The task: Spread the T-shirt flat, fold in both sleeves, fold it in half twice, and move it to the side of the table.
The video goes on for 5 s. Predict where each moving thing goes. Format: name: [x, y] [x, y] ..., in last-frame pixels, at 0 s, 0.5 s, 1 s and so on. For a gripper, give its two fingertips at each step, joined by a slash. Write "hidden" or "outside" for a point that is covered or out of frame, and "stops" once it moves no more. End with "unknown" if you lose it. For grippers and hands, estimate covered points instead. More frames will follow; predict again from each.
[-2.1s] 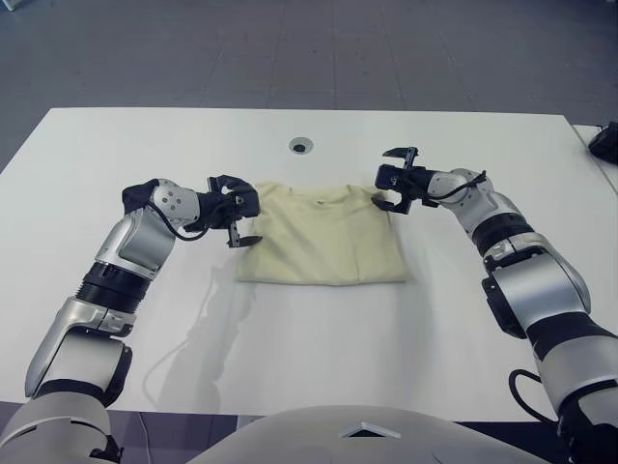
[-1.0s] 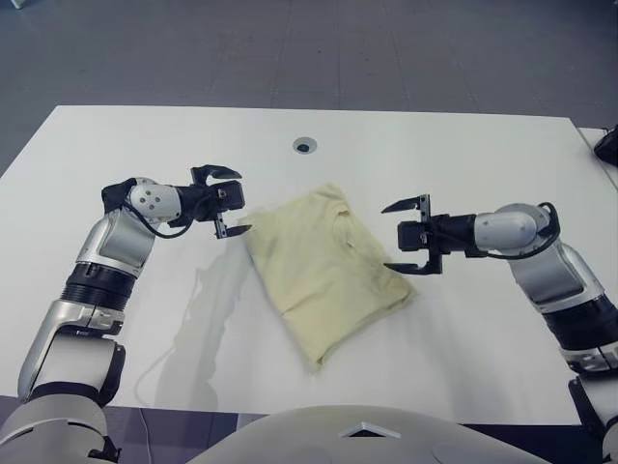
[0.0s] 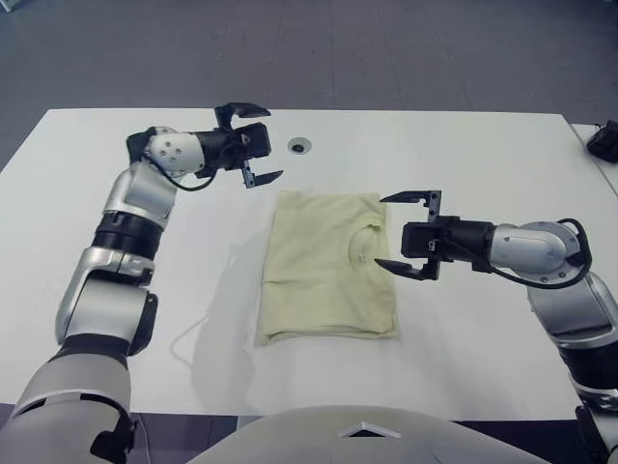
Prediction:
pale yellow T-shirt: [328, 267] [329, 267] [329, 267] [330, 270] [332, 284] [335, 298] [339, 291] [341, 274] [344, 251] [350, 230] [354, 216]
left gripper: [271, 114]/[284, 171] [273, 181]/[278, 232] [275, 247]/[273, 293] [278, 305]/[270, 343] [280, 327]/[275, 351] [282, 349]/[281, 360] [277, 326]/[280, 338] [281, 280]/[286, 292] [291, 217]/[298, 229] [302, 173]/[308, 184] [313, 151]/[320, 160]
right gripper: [380, 200]/[374, 259] [380, 240]/[378, 292] [380, 279]/[383, 325] [382, 315]/[387, 353] [388, 336]/[393, 361] [394, 357]/[398, 368] [404, 323]/[403, 335] [409, 285]/[404, 297] [409, 244]/[401, 256] [412, 220]/[403, 231] [423, 207]/[411, 218]

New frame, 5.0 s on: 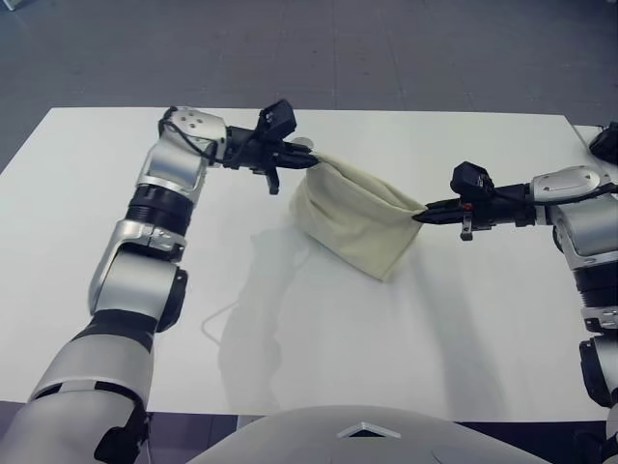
pale yellow T-shirt: [354, 216] [348, 220] [348, 216] [349, 212] [349, 212] [380, 216] [386, 256] [388, 272] [388, 272] [388, 272] [415, 258]
left gripper: [313, 151]/[320, 160] [319, 173]/[324, 180] [296, 148]/[316, 166] [273, 123]/[308, 152] [308, 170]/[343, 201] [293, 165]/[331, 197] [281, 194]/[321, 229] [292, 208]/[332, 245] [292, 213]/[330, 252] [274, 187]/[319, 223] [243, 146]/[298, 175]
right gripper: [423, 207]/[411, 218] [406, 215]/[396, 224] [378, 186]/[367, 206] [351, 157]/[338, 188] [353, 201]/[335, 232] [382, 208]/[357, 235] [378, 225]/[354, 260] [405, 189]/[372, 224] [416, 181]/[383, 217] [400, 169]/[366, 209] [398, 219]/[366, 246]

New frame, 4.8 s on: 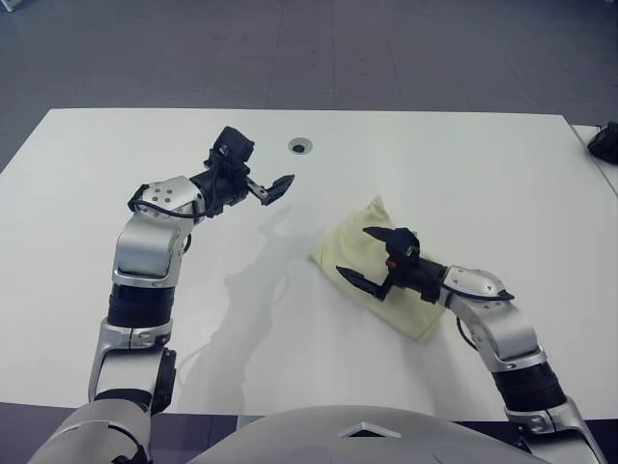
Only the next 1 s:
pale yellow T-shirt: [388, 272] [456, 237] [515, 259]
left gripper: [241, 146]/[295, 175] [245, 145]/[302, 174] [189, 148]/[255, 153]
right gripper: [362, 229]/[336, 267] [452, 204]/[410, 216] [461, 174]/[404, 175]

